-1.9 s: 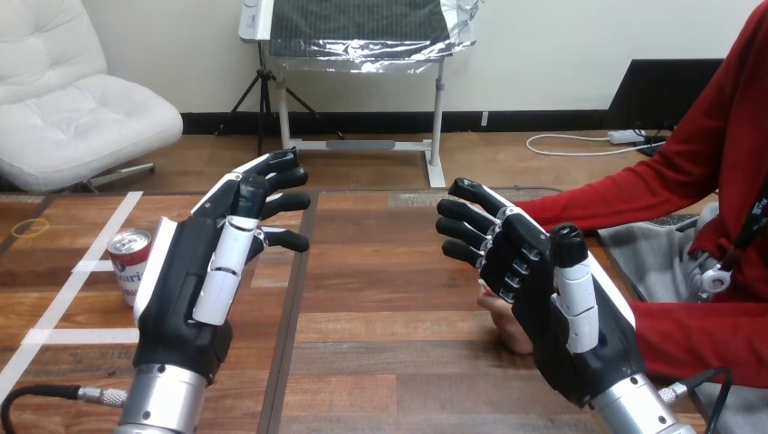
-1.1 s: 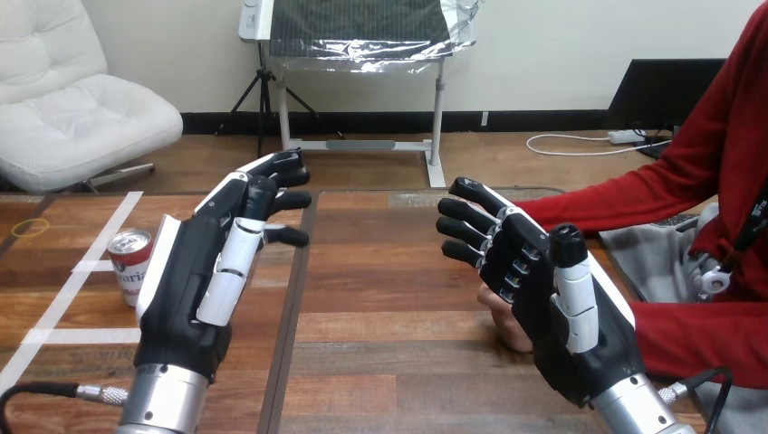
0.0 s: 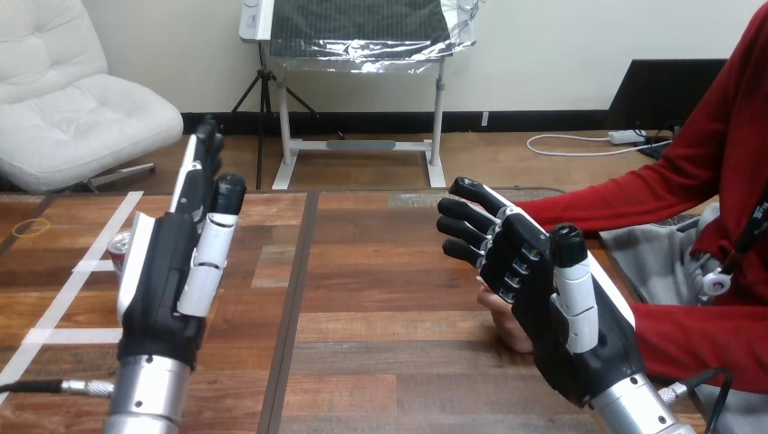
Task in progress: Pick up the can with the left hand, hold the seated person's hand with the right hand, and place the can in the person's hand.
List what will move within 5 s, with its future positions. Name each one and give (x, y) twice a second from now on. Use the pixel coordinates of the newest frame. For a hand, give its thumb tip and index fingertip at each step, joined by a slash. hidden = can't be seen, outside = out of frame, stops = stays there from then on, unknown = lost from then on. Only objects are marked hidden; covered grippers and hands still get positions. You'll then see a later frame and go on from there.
left robot hand: (232, 177)/(210, 117) (224, 167)/(188, 106) (206, 141)/(154, 81) (187, 121)/(127, 67) (174, 120)/(106, 73) (169, 129)/(98, 88) (177, 146)/(102, 104) (181, 163)/(104, 121) (182, 179)/(104, 137) (181, 191)/(103, 151) (182, 198)/(104, 160)

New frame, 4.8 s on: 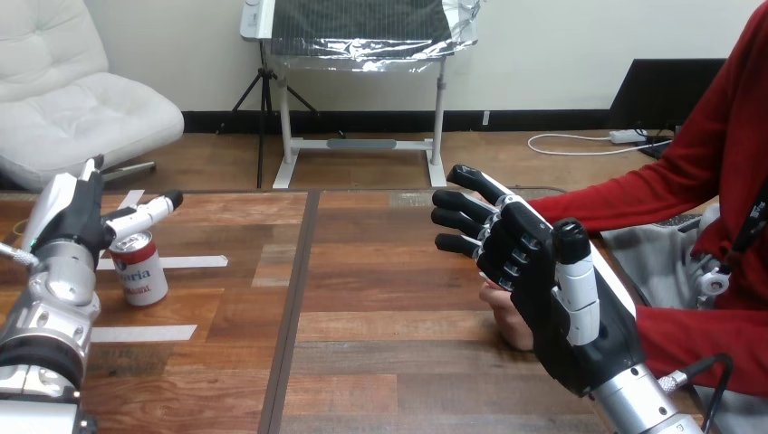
left robot hand: (180, 194)/(101, 156) (185, 203)/(108, 167) (189, 212)/(116, 178) (194, 217)/(123, 185) (198, 218)/(129, 187) (199, 225)/(133, 197) (200, 232)/(136, 207) (201, 237)/(141, 216) (206, 236)/(148, 220) (211, 235)/(156, 223) (212, 237)/(157, 223)
right robot hand: (569, 223)/(449, 173) (569, 224)/(447, 173) (570, 225)/(446, 174) (571, 226)/(445, 174) (573, 228)/(444, 173) (578, 227)/(445, 171) (582, 226)/(447, 169) (586, 225)/(448, 167) stops

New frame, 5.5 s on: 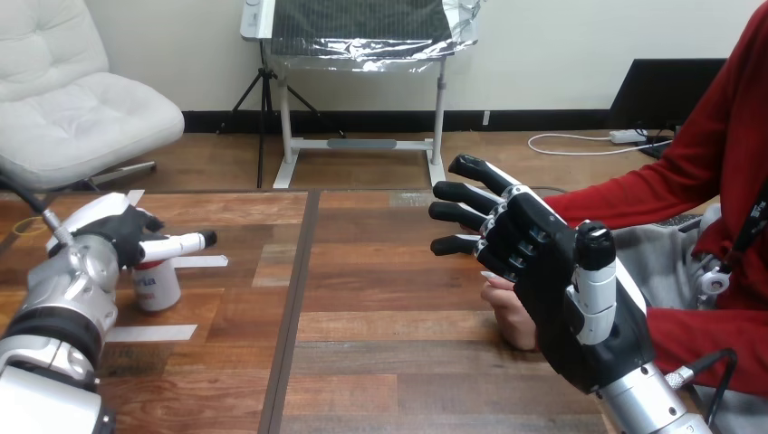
red and white can: (151, 273) (158, 274) (162, 275) stops
left robot hand: (216, 237)/(162, 224) (223, 237)/(172, 227) (226, 232)/(178, 222) (227, 222)/(179, 213) (227, 204)/(177, 193) (223, 177)/(167, 152) (216, 149)/(150, 99) (212, 151)/(143, 93) (210, 176)/(140, 120) (215, 196)/(143, 147) (218, 212)/(144, 168)

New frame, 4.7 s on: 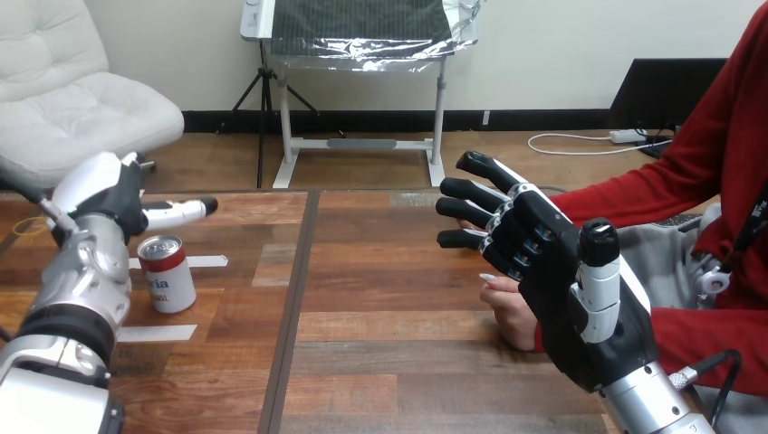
left robot hand: (217, 204)/(144, 158) (219, 216)/(145, 175) (219, 226)/(152, 191) (220, 237)/(154, 203) (218, 247)/(154, 212) (214, 254)/(153, 219) (214, 267)/(154, 228) (213, 276)/(156, 234) (212, 281)/(157, 236) (209, 286)/(157, 236) (204, 289)/(161, 237)

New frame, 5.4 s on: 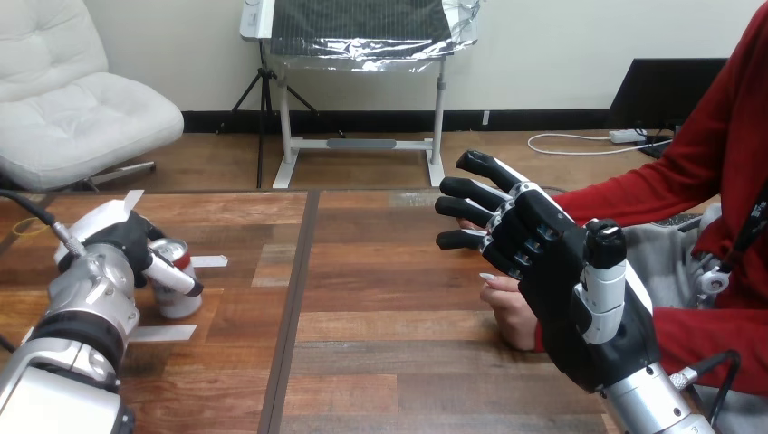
red and white can: (174, 278) (180, 283) (179, 277) (178, 270) (178, 266) (185, 258) (198, 245) (211, 233) (222, 247) (233, 268) (244, 288)
left robot hand: (200, 291)/(167, 239) (203, 292)/(174, 243) (202, 285)/(171, 237) (202, 278)/(169, 231) (202, 275)/(168, 228) (209, 267)/(175, 221) (221, 254)/(186, 210) (233, 241)/(197, 199) (243, 255)/(208, 211) (253, 275)/(219, 229) (262, 295)/(231, 247)
right robot hand: (605, 224)/(457, 158) (605, 224)/(457, 158) (606, 224)/(458, 157) (606, 224)/(458, 157) (606, 224)/(459, 157) (593, 225)/(461, 159) (570, 228)/(464, 162) (548, 230)/(467, 165) (538, 250)/(481, 186) (532, 274)/(498, 211) (526, 298)/(514, 236)

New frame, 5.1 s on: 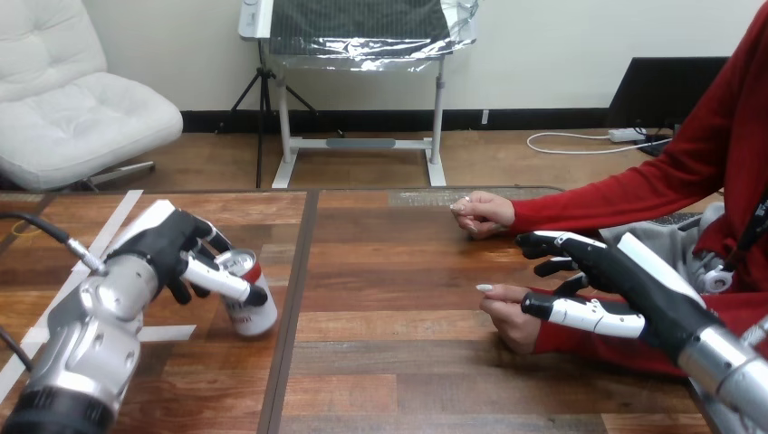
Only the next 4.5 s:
red and white can: (246, 293) (252, 296) (259, 267) (257, 244) (254, 221) (252, 203) stops
left robot hand: (264, 299)/(233, 251) (269, 305)/(240, 254) (276, 278)/(246, 224) (275, 256)/(245, 200) (273, 234)/(244, 175) (272, 217)/(244, 156) stops
right robot hand: (524, 303)/(517, 241) (518, 313)/(515, 240) (520, 331)/(510, 247) (538, 339)/(528, 252) (557, 346)/(546, 256) (573, 350)/(561, 259) (573, 340)/(564, 251) (578, 349)/(569, 258) (585, 369)/(575, 277) (581, 374)/(579, 284)
human hand on the right: (479, 288)/(490, 308) (478, 284)/(488, 307) (475, 282)/(487, 306) (474, 284)/(486, 307) (473, 286)/(485, 308) (471, 288)/(484, 309) (465, 289)/(480, 310) (463, 290)/(479, 311) stops

